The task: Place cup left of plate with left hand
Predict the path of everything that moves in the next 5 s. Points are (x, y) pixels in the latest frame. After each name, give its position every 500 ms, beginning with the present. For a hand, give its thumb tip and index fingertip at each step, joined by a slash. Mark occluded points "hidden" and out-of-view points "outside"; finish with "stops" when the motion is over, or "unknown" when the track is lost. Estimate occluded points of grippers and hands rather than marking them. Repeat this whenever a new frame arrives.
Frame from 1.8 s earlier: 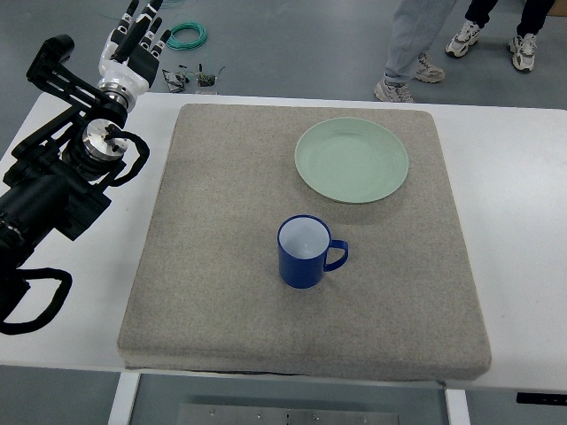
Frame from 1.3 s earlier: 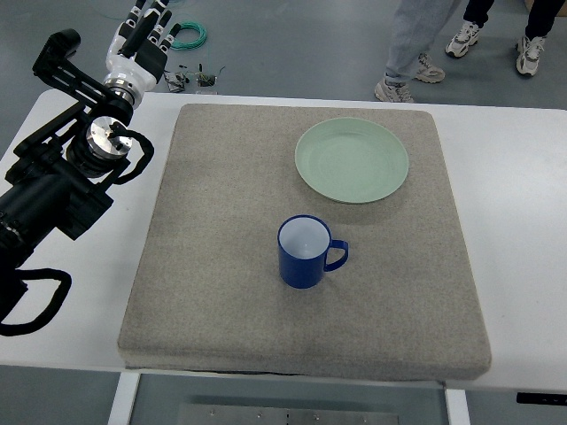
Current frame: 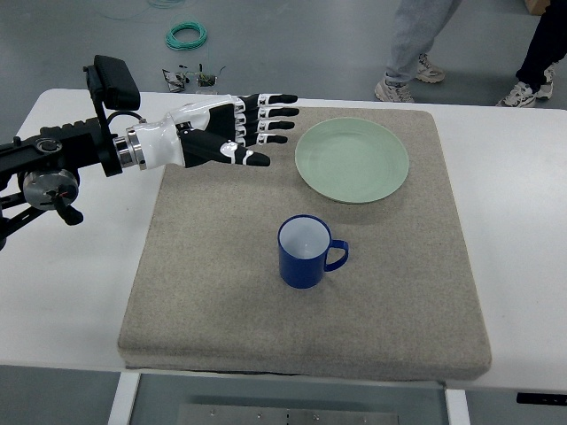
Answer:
blue mug: (307, 251) (307, 251) (307, 251) (307, 251) (307, 251) (307, 251) (307, 251) (311, 248) (311, 242) (310, 231) (287, 150)
black and white robot hand: (268, 161)/(297, 98) (256, 219)/(287, 158) (258, 245)/(291, 184) (263, 265)/(297, 203) (279, 262)/(309, 201) (291, 266)/(321, 206) (303, 271)/(333, 211) (309, 266)/(336, 219) (311, 258)/(329, 216) (314, 245)/(321, 206) (297, 160)/(286, 122)

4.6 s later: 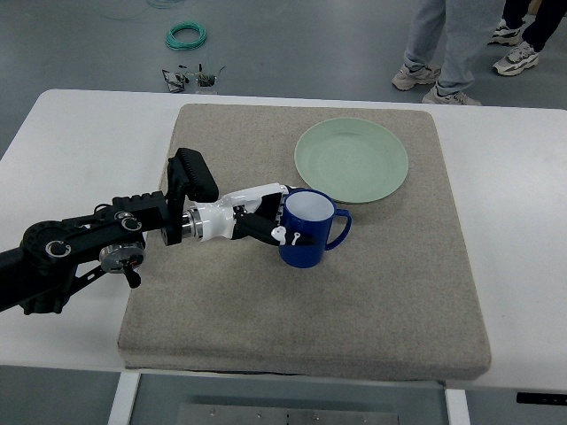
blue mug: (310, 228) (283, 138) (239, 123) (205, 116) (207, 130) (208, 135) (209, 144) stops
black and white robot hand: (315, 241)/(321, 204) (294, 147)/(281, 109) (253, 130)/(232, 96) (221, 122)/(194, 91) (224, 136)/(197, 105) (225, 139)/(201, 107) (227, 145)/(209, 105) (229, 143)/(210, 96) (217, 110)/(192, 59) (234, 45)/(198, 18) (233, 0)/(196, 0)

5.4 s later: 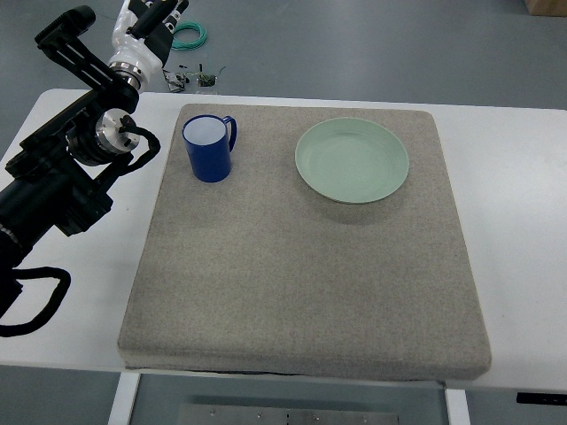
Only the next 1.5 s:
black and white robot hand: (174, 1)/(152, 0) (148, 12)/(134, 0) (142, 11)/(127, 0) (135, 14)/(120, 0)

